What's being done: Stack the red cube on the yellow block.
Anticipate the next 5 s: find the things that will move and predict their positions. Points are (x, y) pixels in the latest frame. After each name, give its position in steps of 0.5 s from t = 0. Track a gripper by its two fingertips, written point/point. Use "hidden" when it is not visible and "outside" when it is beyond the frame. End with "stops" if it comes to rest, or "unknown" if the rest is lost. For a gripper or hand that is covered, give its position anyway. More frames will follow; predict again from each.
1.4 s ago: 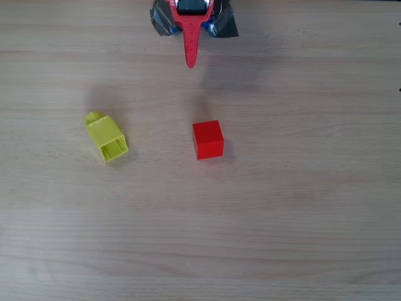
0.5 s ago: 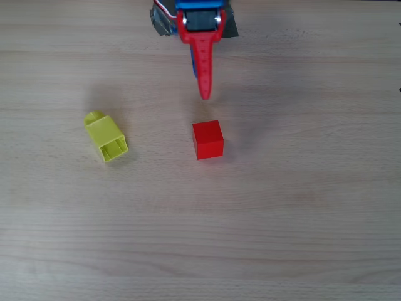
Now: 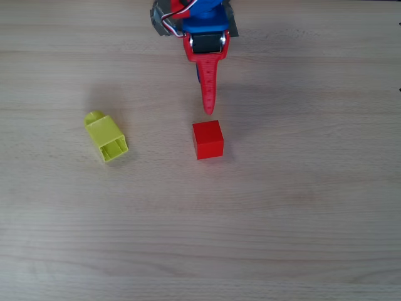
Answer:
red cube: (208, 140) (208, 141) (208, 142) (209, 143) (209, 143) (209, 143) (209, 143) (209, 143) (209, 143) (210, 142) (218, 137)
gripper: (203, 84)/(207, 117) (199, 86)/(203, 122) (199, 89)/(204, 126) (194, 88)/(195, 127) (185, 98)/(181, 138) (169, 109)/(156, 150) (166, 113)/(152, 155) (163, 115)/(148, 156) (184, 116)/(178, 158) (193, 117)/(190, 159) (198, 119)/(198, 143)

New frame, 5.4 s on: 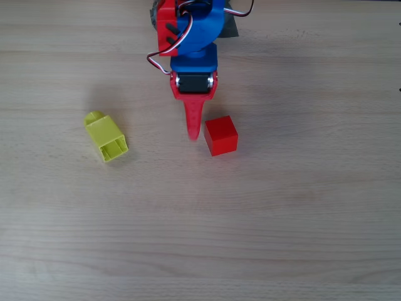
red cube: (221, 135) (221, 135) (221, 135) (221, 135) (220, 125) (162, 107) (109, 94) (97, 99) (99, 102) (103, 107) (108, 112)
gripper: (194, 122)/(194, 138) (194, 117)/(191, 162) (198, 119)/(200, 166) (213, 122)/(222, 166) (212, 126)/(215, 139) (182, 125)/(180, 139) (99, 98)/(81, 109) (104, 101)/(88, 114) (102, 103)/(85, 116) (110, 109)/(94, 123) (114, 114)/(98, 128)

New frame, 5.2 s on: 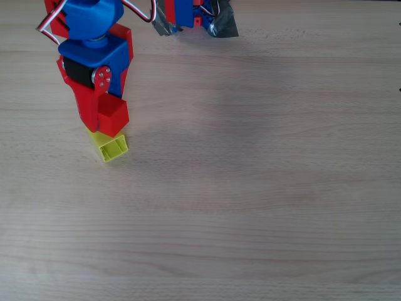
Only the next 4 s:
red cube: (110, 114) (110, 119) (110, 119) (104, 125) (98, 132) stops
gripper: (114, 115)/(99, 128) (115, 115)/(87, 141) (115, 115)/(85, 142) (118, 112)/(88, 142) (95, 105)/(54, 133) (110, 55)/(71, 76) outside (188, 47)/(188, 47) (185, 66)/(185, 66)

